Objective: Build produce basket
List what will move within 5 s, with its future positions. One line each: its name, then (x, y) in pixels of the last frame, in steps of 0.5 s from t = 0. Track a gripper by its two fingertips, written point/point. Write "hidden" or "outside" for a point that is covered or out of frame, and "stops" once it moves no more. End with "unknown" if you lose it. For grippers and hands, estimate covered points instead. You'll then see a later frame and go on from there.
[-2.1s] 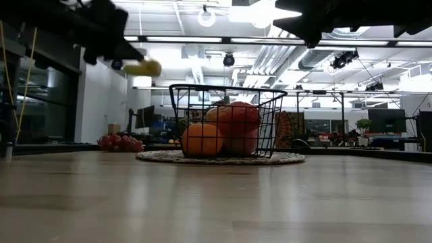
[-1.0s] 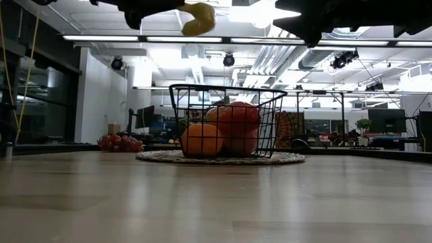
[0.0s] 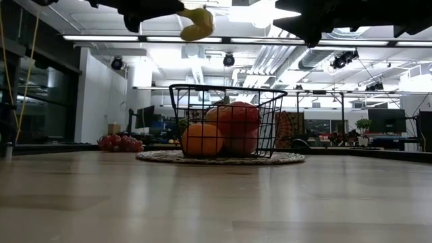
yellow banana: (199, 24) (198, 31) (193, 49) (197, 82) (198, 103) (193, 110) (187, 114) stops
robot's left gripper: (184, 12)/(184, 12) (184, 18)/(184, 18) (182, 37)/(182, 37) (189, 69)/(189, 69) (190, 81)/(191, 81) (181, 67)/(185, 65) (144, 9)/(144, 0) (139, 7)/outside (143, 18)/(143, 5) stops
robot's right gripper: (276, 5)/(273, 22) (275, 6)/(273, 22) (275, 6)/(273, 22) (275, 7)/(273, 23) (275, 7)/(273, 23) (275, 8)/(273, 23) (275, 7)/(273, 23) (275, 7)/(273, 23) (275, 7)/(273, 23) (275, 7)/(273, 23) (302, 10)/(304, 38)

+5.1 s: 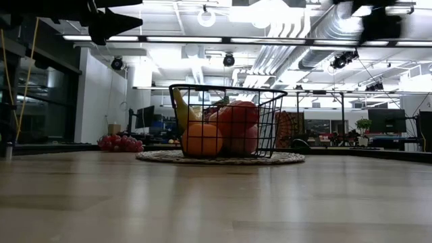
pink dragon fruit: hidden hidden hidden hidden hidden hidden hidden hidden (337, 1) (264, 3) (266, 11)
robot's left gripper: (143, 21)/(143, 3) (143, 22)/(143, 4) (143, 22)/(143, 4) (143, 22)/(143, 4) (143, 22)/(143, 4) (143, 22)/(143, 4) (143, 22)/(143, 3) (143, 21)/(143, 2) (143, 21)/(143, 2) (142, 20)/outside (140, 4)/outside
robot's right gripper: (343, 20)/(349, 47) outside outside outside outside outside outside outside outside (295, 26)/(295, 26) (263, 27)/(263, 27)

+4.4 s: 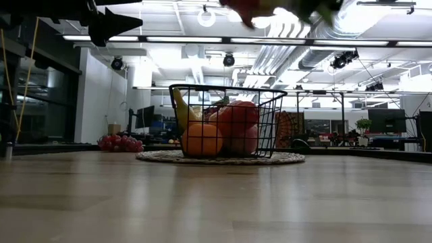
pink dragon fruit: (263, 1) (266, 9) (268, 15) (267, 15) (279, 13) (299, 10) (288, 9) (271, 9) (254, 38) (240, 69) (236, 82)
robot's left gripper: (143, 21)/(142, 1) (141, 7)/outside outside outside outside (141, 0)/outside (141, 0)/outside (141, 1)/outside (141, 3)/outside (141, 5)/outside (141, 8)/outside
robot's right gripper: (307, 12)/(307, 12) (265, 23)/(265, 23) (258, 44)/(258, 44) (257, 44)/(257, 44) (263, 45)/(263, 45) (277, 38)/(277, 38) (267, 33)/(267, 33) (256, 38)/(256, 38) (255, 54)/(255, 54) (246, 99)/(246, 99) (243, 95)/(244, 96)

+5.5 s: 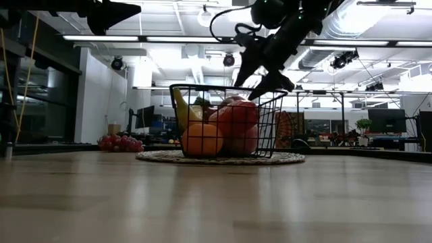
robot's left gripper: (141, 8)/outside (141, 12)/outside (142, 3)/outside (143, 5)/outside (146, 13)/outside (145, 15)/outside (145, 19)/(142, 1) (144, 30)/(143, 12) (143, 33)/(145, 11) (90, 70)/(93, 38) outside
robot's right gripper: (236, 88)/(249, 99) (276, 67)/(285, 76) (282, 38)/(279, 55) (277, 26)/(274, 41) (277, 27)/(275, 41) (276, 34)/(275, 39) (276, 40)/(276, 41) stops

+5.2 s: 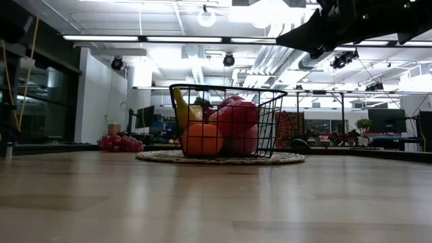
green lime: hidden hidden hidden hidden (49, 5) (132, 9) (144, 14) (156, 18) (170, 31) (185, 55) (201, 80)
robot's left gripper: outside outside outside outside outside (158, 19)/(157, 0) (167, 24)/(164, 7) (167, 24)/(164, 5) (167, 24)/(164, 6) (178, 41)/(183, 27) (197, 77)/(208, 69)

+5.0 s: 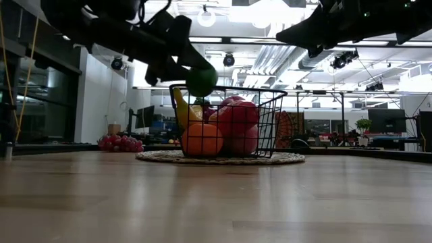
green lime: (201, 80) (203, 88) (205, 95) (207, 101) stops
robot's left gripper: (197, 77)/(208, 69) (198, 77)/(210, 70) (197, 77)/(211, 70) (196, 67)/(210, 58) (161, 16)/(166, 1) (142, 10)/outside (142, 10)/outside (142, 13)/outside (131, 46)/(146, 32) (122, 100)/(143, 98) (108, 116)/(128, 125)

